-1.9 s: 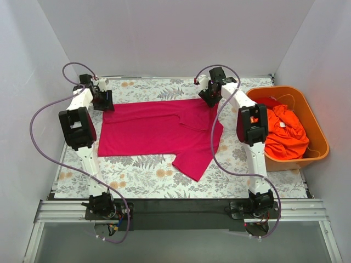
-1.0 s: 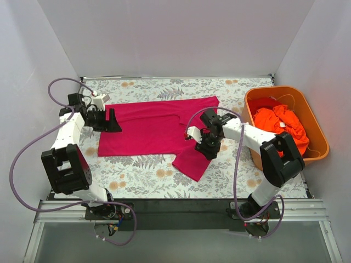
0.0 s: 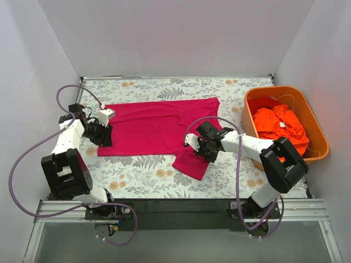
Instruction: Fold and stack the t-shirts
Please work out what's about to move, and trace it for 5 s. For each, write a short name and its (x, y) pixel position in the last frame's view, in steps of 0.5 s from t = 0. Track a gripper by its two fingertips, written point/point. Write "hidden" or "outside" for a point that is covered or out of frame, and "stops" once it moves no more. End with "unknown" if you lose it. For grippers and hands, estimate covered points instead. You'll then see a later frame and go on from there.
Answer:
magenta t-shirt: (166, 132) (166, 132) (166, 133) (166, 135) (165, 133) (164, 129) (162, 124) stops
robot's left gripper: (108, 142)/(112, 145) (101, 150)/(103, 155) (103, 155)/(104, 158) (102, 156)/(102, 157) (101, 150)/(101, 150) (100, 140)/(101, 141) (100, 131)/(100, 131) (105, 126)/(106, 126) (105, 126)/(105, 127) (99, 121)/(106, 125) (100, 136)/(109, 136)
robot's right gripper: (208, 160)/(208, 160) (208, 160)/(208, 160) (208, 162)/(208, 162) (209, 164)/(209, 164) (208, 153)/(208, 153) (206, 135)/(206, 135) (206, 121)/(206, 121) (207, 117)/(207, 117) (206, 115)/(206, 115) (211, 119)/(213, 112) (215, 135)/(220, 131)

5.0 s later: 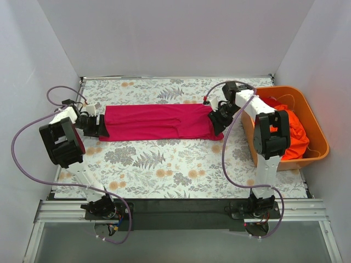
magenta t-shirt: (162, 122) (162, 122) (162, 123) (165, 135) stops
robot's left gripper: (100, 136)/(109, 136) (100, 137)/(107, 137) (101, 141)/(102, 141) (99, 149)/(101, 149) (118, 123)/(124, 126) (176, 150)/(181, 151) (180, 155)/(186, 155) (183, 154)/(188, 154) (186, 151)/(187, 151) (188, 141)/(189, 141) (181, 133)/(182, 133)
robot's right gripper: (215, 135)/(219, 131) (215, 139)/(218, 136) (220, 138)/(220, 138) (226, 155)/(226, 154) (222, 140)/(226, 135) (213, 148)/(217, 145) (213, 153)/(217, 151) (212, 153)/(216, 152) (212, 152)/(214, 151) (210, 138)/(210, 138) (208, 135)/(208, 135)

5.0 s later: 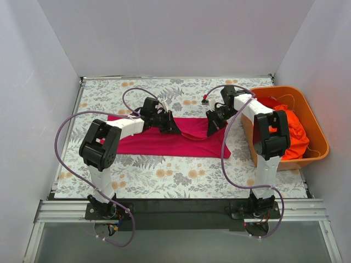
magenta t-shirt: (165, 136) (165, 136) (165, 136) (164, 135) (162, 130) (161, 126) (167, 134) (180, 151) (180, 154) (180, 152) (181, 136)
robot's left gripper: (181, 133)/(182, 133) (179, 137)/(181, 136) (148, 117)/(152, 117) (129, 130)/(133, 132) (123, 141)/(128, 142) (144, 135)/(147, 139) (148, 148)/(149, 151) (187, 170)/(188, 173) (177, 124)/(178, 124) (170, 127)/(170, 127) (163, 116)/(164, 116)
robot's right gripper: (208, 135)/(208, 135) (211, 142)/(212, 141) (211, 136)/(213, 134) (210, 145)/(211, 143) (203, 102)/(205, 100) (207, 90)/(212, 83) (213, 106)/(219, 100) (218, 105)/(223, 102) (206, 109)/(206, 109) (196, 119)/(196, 119) (194, 104)/(194, 104)

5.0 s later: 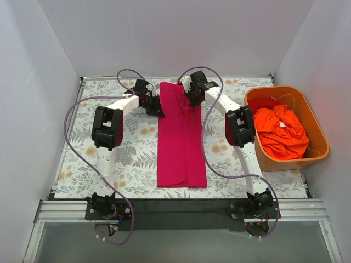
magenta t-shirt: (181, 136) (178, 132) (178, 131) (178, 131) (178, 131) (178, 132) (178, 132) (176, 134) (176, 126) (176, 118) (176, 117)
robot's left gripper: (163, 116)/(164, 116) (162, 111)/(164, 111) (148, 87)/(160, 96) (154, 166)/(155, 183) (157, 175)/(157, 186) (160, 173)/(160, 181) (161, 179)/(161, 180) (161, 180)/(161, 181) (163, 144)/(163, 145) (161, 119)/(162, 120) (162, 117)/(162, 118)
robot's right gripper: (194, 105)/(194, 105) (192, 100)/(197, 96) (194, 73)/(208, 58) (197, 171)/(196, 157) (195, 184)/(194, 174) (194, 180)/(192, 173) (191, 178)/(191, 178) (192, 178)/(192, 178) (190, 143)/(190, 143) (189, 122)/(189, 122) (188, 120)/(188, 118)

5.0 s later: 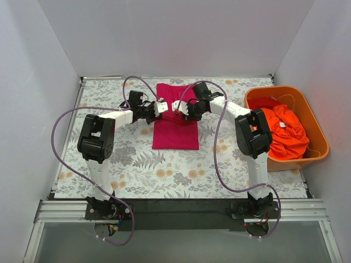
magenta t-shirt: (176, 117) (176, 117) (176, 116) (176, 115) (176, 115) (176, 121) (176, 137) (176, 143) (175, 136) (174, 134) (174, 132)
robot's left gripper: (162, 116)/(162, 118) (152, 112)/(155, 119) (159, 140)/(161, 147) (158, 146)/(159, 152) (158, 140)/(158, 141) (158, 138)/(158, 139) (156, 152)/(156, 154) (155, 130)/(155, 131) (155, 118)/(155, 119) (154, 119)/(154, 120) (151, 120)/(151, 120)
robot's right gripper: (188, 120)/(188, 117) (193, 120)/(193, 112) (193, 150)/(192, 142) (193, 148)/(193, 144) (194, 138)/(194, 138) (197, 139)/(197, 139) (200, 150)/(200, 150) (196, 131)/(196, 131) (192, 119)/(192, 119) (191, 116)/(190, 116) (187, 110)/(187, 110)

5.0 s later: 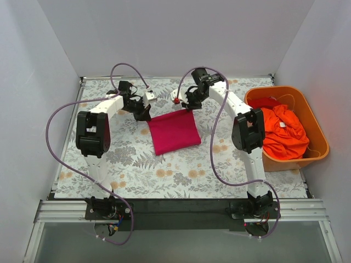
magenta t-shirt: (174, 131) (171, 128) (169, 126) (169, 126) (169, 127) (169, 128) (169, 127) (157, 125) (117, 119) (112, 116) (107, 114)
robot's left gripper: (151, 119)/(151, 120) (150, 115)/(150, 116) (143, 105)/(149, 107) (169, 126)/(172, 125) (165, 143)/(168, 138) (157, 131)/(161, 127) (165, 119)/(180, 120) (157, 126)/(172, 127) (106, 120)/(121, 122) (97, 114)/(110, 118) (92, 116)/(107, 118)
robot's right gripper: (187, 110)/(187, 110) (190, 114)/(189, 100) (191, 110)/(195, 96) (177, 117)/(179, 115) (181, 141)/(183, 142) (186, 128)/(191, 126) (191, 113)/(202, 106) (210, 109)/(223, 102) (212, 112)/(225, 105) stops

